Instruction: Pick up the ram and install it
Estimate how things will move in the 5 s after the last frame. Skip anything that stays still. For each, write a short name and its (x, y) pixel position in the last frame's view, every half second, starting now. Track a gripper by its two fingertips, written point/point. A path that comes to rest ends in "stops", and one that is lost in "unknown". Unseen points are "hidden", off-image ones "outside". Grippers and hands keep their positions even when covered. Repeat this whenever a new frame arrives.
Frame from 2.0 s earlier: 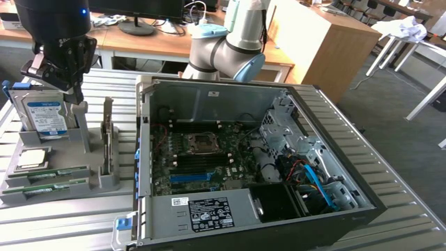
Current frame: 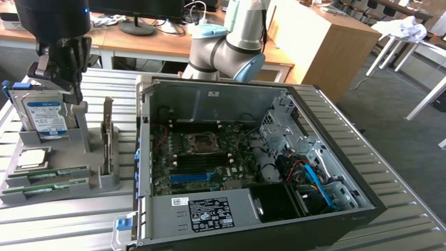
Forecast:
gripper: (74, 102)/(74, 102) (74, 102)/(74, 102) (74, 102)/(74, 102) (74, 103)/(74, 103) (75, 101)/(72, 106) (77, 98)/(70, 108) (76, 100)/(69, 110) (75, 101)/(68, 110) (72, 103)/(66, 113) stops

